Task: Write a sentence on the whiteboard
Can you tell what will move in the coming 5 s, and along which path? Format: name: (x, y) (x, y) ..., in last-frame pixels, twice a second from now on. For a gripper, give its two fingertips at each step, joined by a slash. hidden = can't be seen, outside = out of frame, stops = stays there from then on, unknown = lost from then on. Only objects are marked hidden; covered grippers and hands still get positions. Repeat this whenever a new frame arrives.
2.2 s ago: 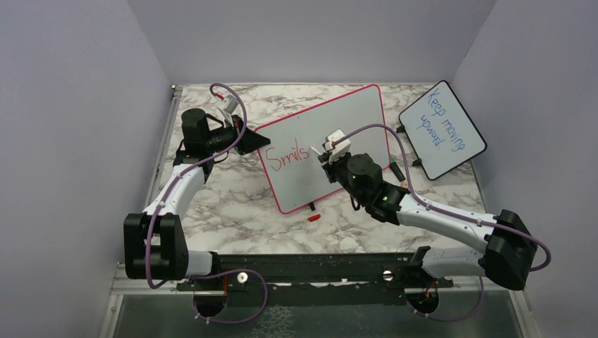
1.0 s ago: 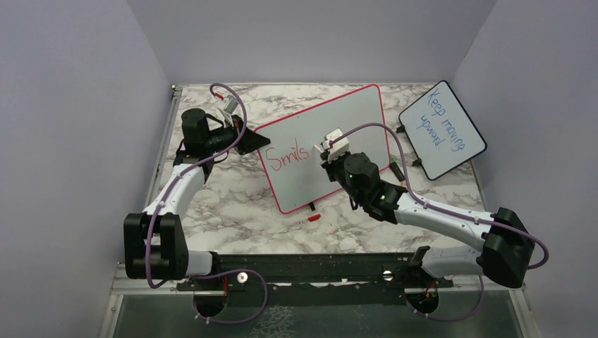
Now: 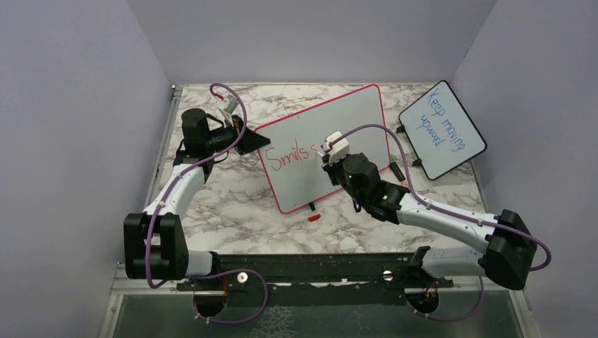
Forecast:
white marker with red tip: (328, 162) (328, 161) (329, 158) (327, 158) (330, 157) (332, 155) (329, 154) (329, 156) (331, 158) (333, 160) (338, 155)
robot's right gripper: (325, 159)/(328, 157) (322, 160)/(325, 158) (326, 155)/(329, 153) (324, 156)/(326, 155) (329, 153)/(331, 152) (328, 152)/(331, 151) (326, 152)/(328, 151) (325, 151)/(328, 150) (328, 158)/(330, 156) (332, 157)/(335, 156) (335, 151)/(338, 150)

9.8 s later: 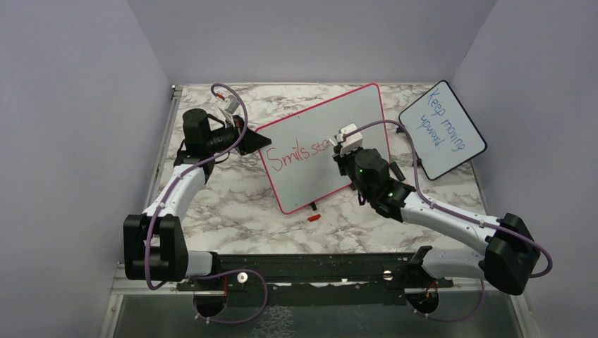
white marker with red tip: (338, 151) (340, 151) (342, 152) (346, 151) (345, 146) (344, 149) (343, 158) (342, 165) (346, 167) (352, 167) (357, 161)
robot's right gripper: (337, 147)/(339, 146) (338, 148)/(341, 147) (342, 150)/(344, 149) (346, 147)/(348, 146) (344, 141)/(347, 140) (342, 146)/(345, 144) (340, 155)/(342, 154) (338, 162)/(341, 160) (342, 163)/(345, 161) (342, 166)/(345, 164) (355, 158)/(358, 156)

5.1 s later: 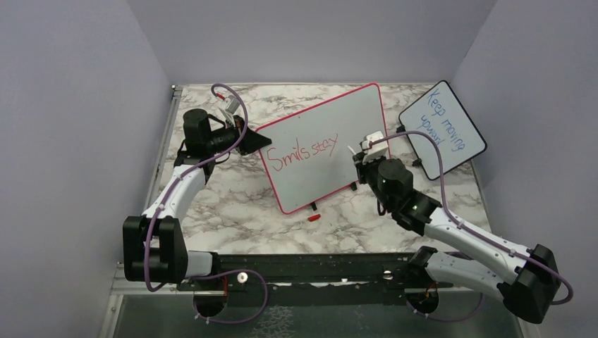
white marker with red tip: (358, 158) (359, 139) (357, 134) (355, 134) (357, 146) (360, 148) (359, 141) (359, 139) (357, 143) (360, 144) (363, 145)
robot's right gripper: (356, 155)/(359, 153) (357, 132)/(360, 131) (351, 129)/(354, 128) (351, 130)/(354, 128) (354, 144)/(356, 143) (357, 145)/(360, 144) (356, 137)/(359, 136) (355, 137)/(358, 136) (352, 141)/(355, 140) (357, 141)/(360, 140) (361, 143)/(364, 142)

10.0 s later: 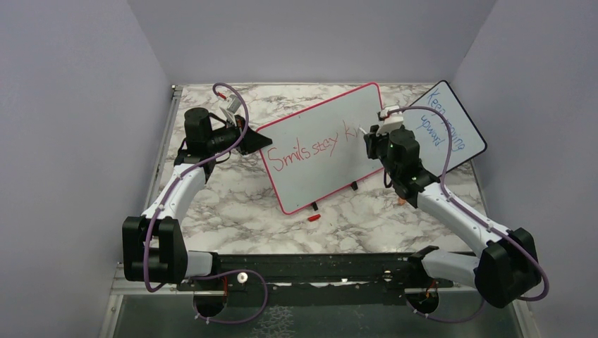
white marker with red tip: (370, 137) (372, 142) (373, 140) (374, 139) (375, 137) (377, 140) (383, 136) (381, 133) (380, 132) (379, 134) (382, 137)
robot's right gripper: (366, 135)/(369, 135) (367, 140)/(369, 140) (366, 138)/(369, 138) (368, 132)/(371, 131) (371, 135)/(373, 134) (372, 139)/(375, 138) (380, 132)/(383, 131) (378, 131)/(381, 131) (375, 129)/(378, 129) (374, 134)/(377, 133) (377, 134)/(379, 134)

